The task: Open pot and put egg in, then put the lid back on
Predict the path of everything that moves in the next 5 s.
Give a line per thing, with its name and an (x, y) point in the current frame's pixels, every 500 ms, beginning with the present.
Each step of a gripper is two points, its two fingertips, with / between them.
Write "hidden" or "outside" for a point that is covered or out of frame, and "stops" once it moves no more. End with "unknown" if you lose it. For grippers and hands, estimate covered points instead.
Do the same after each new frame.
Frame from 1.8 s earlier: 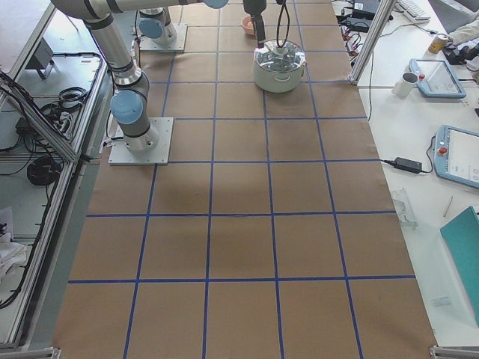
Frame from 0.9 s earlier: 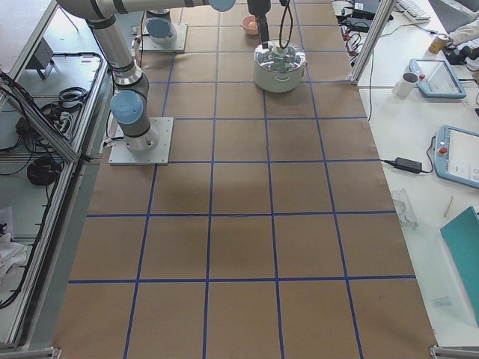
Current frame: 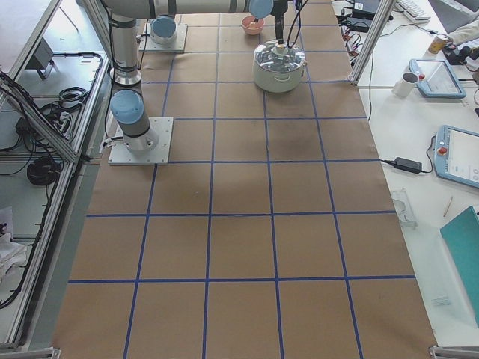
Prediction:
glass pot lid: (280, 55) (280, 55) (280, 55) (281, 54) (282, 59) (285, 65) (287, 72) (289, 79) (290, 87) (290, 91) (291, 95)
robot's left gripper: (255, 15)/(254, 23) (251, 20)/(251, 27) (250, 21)/(250, 29) (250, 24)/(250, 31) (250, 26)/(249, 32) (250, 27)/(250, 31) (251, 24)/(251, 28) (256, 14)/(256, 18) (269, 16)/(268, 20) (284, 37)/(283, 42) (287, 59)/(284, 63)
robot's right gripper: (283, 31)/(282, 45) (283, 40)/(280, 53) (282, 44)/(279, 55) (283, 44)/(282, 51) (286, 42)/(285, 49) (292, 51)/(292, 58) (292, 58)/(293, 66) (292, 67)/(294, 75) (294, 75)/(295, 83) (294, 82)/(296, 90) (294, 83)/(296, 91)

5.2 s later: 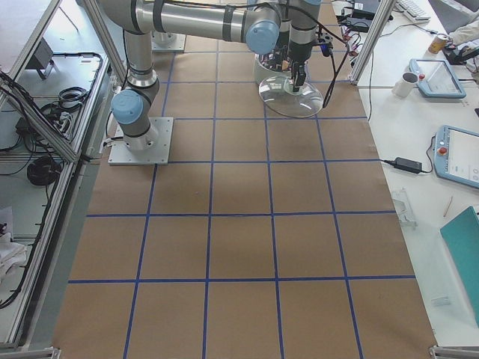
glass pot lid: (291, 96) (292, 94) (292, 91) (291, 75) (290, 62) (288, 57) (287, 54) (285, 52) (284, 52) stops
robot's left gripper: (283, 64)/(281, 69) (282, 65)/(280, 69) (281, 52)/(277, 60) (265, 22)/(260, 31) outside outside stops
robot's right gripper: (294, 82)/(296, 91) (295, 80)/(297, 89) (295, 75)/(297, 84) (295, 62)/(296, 71) (294, 49)/(294, 57) (290, 41)/(288, 49) (290, 41)/(287, 48) (289, 42)/(285, 48) (287, 41)/(283, 48) (284, 44)/(279, 50) (282, 44)/(278, 51)

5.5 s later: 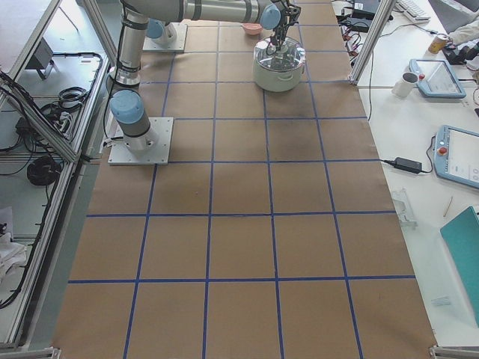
robot's right gripper: (283, 44)/(279, 50) (284, 41)/(278, 51) (287, 39)/(283, 52) (282, 45)/(281, 59) (272, 45)/(271, 59) (271, 55)/(270, 70) (271, 61)/(270, 76) (263, 58)/(262, 73) (255, 47)/(255, 61) stops

